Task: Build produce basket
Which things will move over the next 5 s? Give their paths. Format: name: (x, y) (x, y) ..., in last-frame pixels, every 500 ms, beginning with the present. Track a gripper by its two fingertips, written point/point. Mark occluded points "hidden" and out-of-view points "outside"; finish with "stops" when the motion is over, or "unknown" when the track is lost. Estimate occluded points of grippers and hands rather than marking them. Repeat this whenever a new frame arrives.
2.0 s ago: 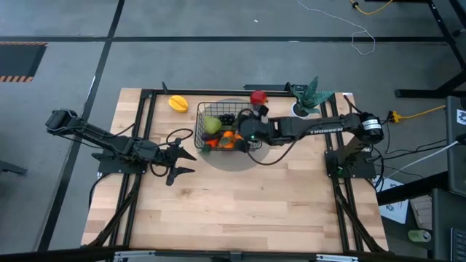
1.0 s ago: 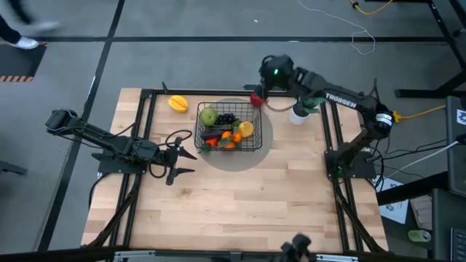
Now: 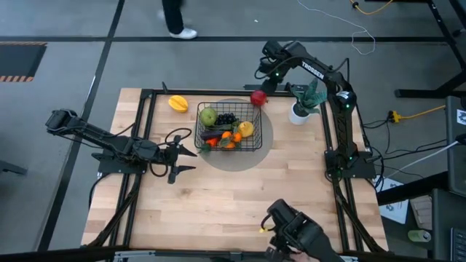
red pomegranate: (258, 98) (258, 98) (258, 98) (258, 98) (258, 98) (258, 98) (257, 97) (256, 97) (253, 94) (251, 91) (249, 97)
robot's right gripper: (267, 91)/(269, 88) (266, 94)/(269, 89) (268, 104)/(272, 99) (268, 105)/(271, 99) (265, 105)/(269, 99) (267, 112)/(270, 106) (264, 102)/(267, 96) (265, 102)/(266, 98) (266, 104)/(266, 104) (265, 99)/(265, 99) (254, 105)/(254, 105)

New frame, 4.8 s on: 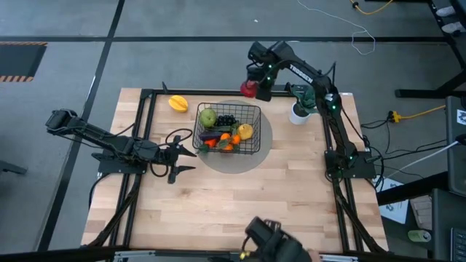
red pomegranate: (249, 89) (248, 109) (247, 129) (246, 138) stops
robot's right gripper: (261, 95)/(261, 95) (249, 119)/(249, 118) (251, 120)/(251, 117) (250, 121)/(252, 117) (272, 124)/(273, 118) (300, 123)/(302, 116) (285, 159)/(285, 153) (279, 160)/(279, 153) (289, 159)/(288, 152) stops

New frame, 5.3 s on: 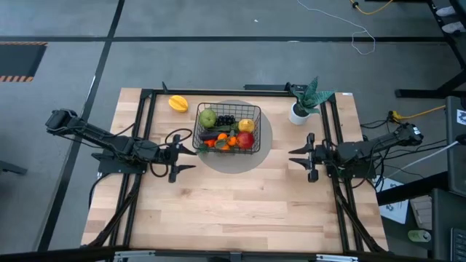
robot's left gripper: (197, 155)/(197, 166) (198, 136)/(200, 146) (198, 125)/(201, 136) (199, 127)/(201, 138) (194, 114)/(198, 123) (179, 91)/(188, 97) (172, 99)/(180, 103) (172, 98)/(181, 99) (176, 100)/(185, 97) (175, 104)/(184, 103) (175, 106)/(179, 106)

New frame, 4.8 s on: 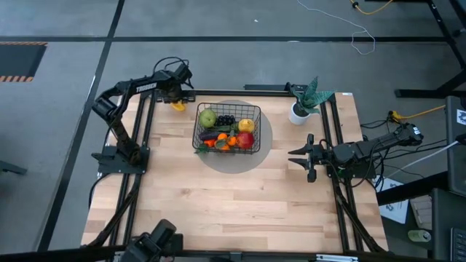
yellow starfruit: (177, 103) (175, 105) (186, 98) (220, 109) (226, 118) stops
robot's left gripper: (175, 105)/(183, 105) (177, 107)/(177, 107) (180, 99)/(180, 99) (220, 114)/(220, 115) (222, 111)/(225, 116) (221, 110)/(225, 116) (221, 122)/(224, 128) (210, 150)/(211, 158) (196, 149)/(197, 157) (186, 144)/(185, 152) (178, 145)/(176, 153)

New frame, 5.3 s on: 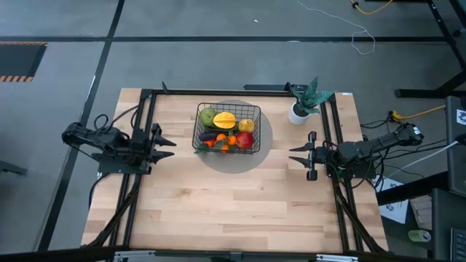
robot's left gripper: (176, 145)/(175, 153) (179, 145)/(178, 153) (181, 147)/(180, 155) (186, 146)/(186, 153) stops

